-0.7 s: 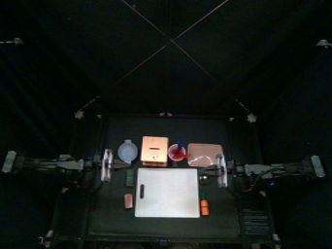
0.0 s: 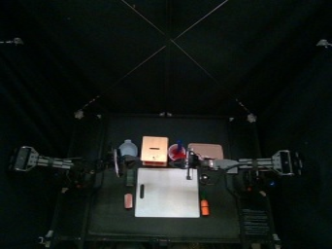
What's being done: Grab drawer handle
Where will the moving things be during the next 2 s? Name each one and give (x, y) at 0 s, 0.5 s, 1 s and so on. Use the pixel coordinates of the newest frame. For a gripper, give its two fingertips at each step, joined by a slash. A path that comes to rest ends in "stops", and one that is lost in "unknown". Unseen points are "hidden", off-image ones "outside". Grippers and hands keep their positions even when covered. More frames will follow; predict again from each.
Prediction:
left gripper: (133, 164)/(133, 163) (140, 160)/(139, 158) (145, 162)/(144, 160) (151, 164)/(149, 161) (156, 167)/(154, 163)
right gripper: (171, 163)/(171, 164) (148, 155)/(148, 156) (147, 154)/(147, 155) stops

